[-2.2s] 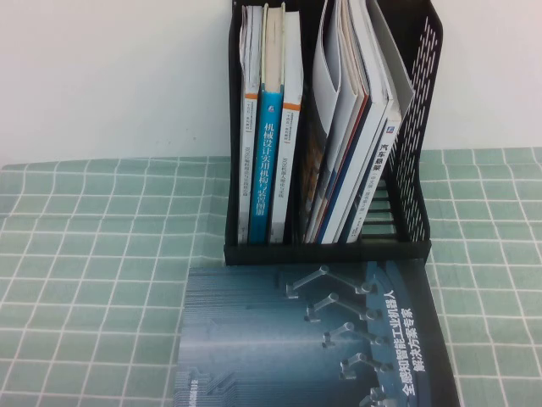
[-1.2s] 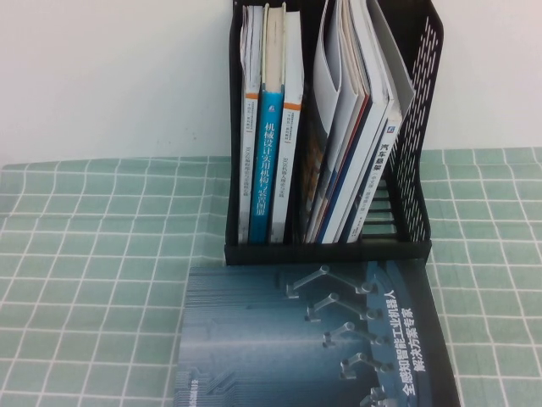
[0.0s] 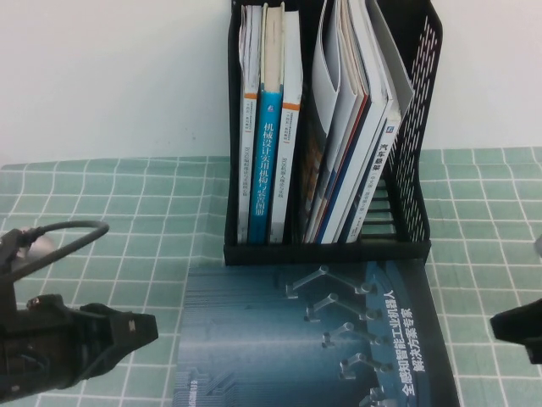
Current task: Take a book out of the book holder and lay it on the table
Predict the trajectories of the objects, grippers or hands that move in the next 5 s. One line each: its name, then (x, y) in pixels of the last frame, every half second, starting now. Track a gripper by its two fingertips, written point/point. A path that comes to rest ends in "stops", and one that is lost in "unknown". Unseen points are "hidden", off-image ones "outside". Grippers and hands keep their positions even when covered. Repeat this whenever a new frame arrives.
robot's left gripper: (165, 321)/(165, 321) (173, 318)/(173, 318) (205, 291)/(205, 291) (191, 292)/(191, 292) (192, 256)/(192, 256) (153, 71)/(153, 71) (150, 72)/(150, 72) (489, 126)/(489, 126) (405, 141)/(405, 141) (357, 126)/(357, 126) (359, 126)/(359, 126)
robot's right gripper: (501, 328)/(501, 328) (449, 356)/(449, 356) (441, 340)/(441, 340) (449, 343)/(449, 343) (442, 288)/(442, 288) (455, 134)/(455, 134) outside outside (439, 185)/(455, 164) (393, 126)/(414, 107) (371, 155)/(383, 145)

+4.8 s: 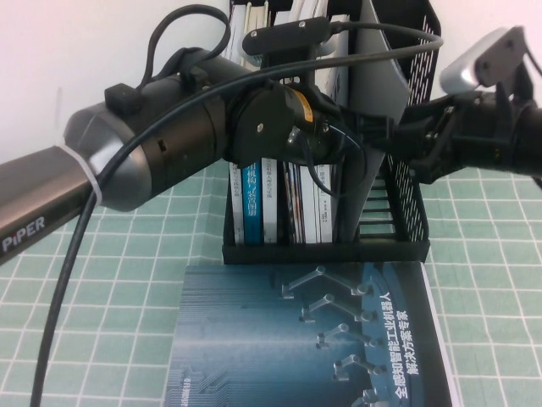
white and red booklet with grey back: (371, 120) (380, 112) (427, 68) (431, 220) (382, 275) (320, 305) (323, 334) (321, 347) stops
robot's left gripper: (358, 125)/(358, 125) (367, 118)/(367, 118) (330, 19)/(330, 19) outside outside (81, 0)/(81, 0) (131, 54)/(131, 54) (75, 30)/(75, 30) outside (24, 298)/(24, 298) (83, 349)/(83, 349)
robot's right gripper: (373, 140)/(392, 125) (376, 146)/(377, 144) outside (477, 133)/(477, 132) (315, 205)/(315, 204) (281, 315)/(281, 314) outside/(279, 356) (286, 399)/(274, 362) (511, 180)/(511, 179) outside outside

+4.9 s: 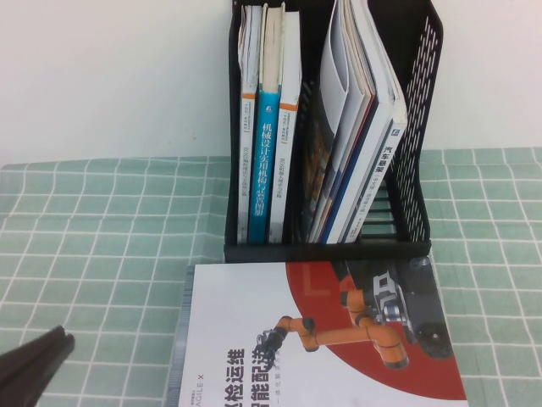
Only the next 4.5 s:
robot's left gripper: (76, 340)/(76, 340) (100, 374)/(100, 374) (106, 395)/(106, 395) (105, 382)/(105, 382) outside outside outside stops

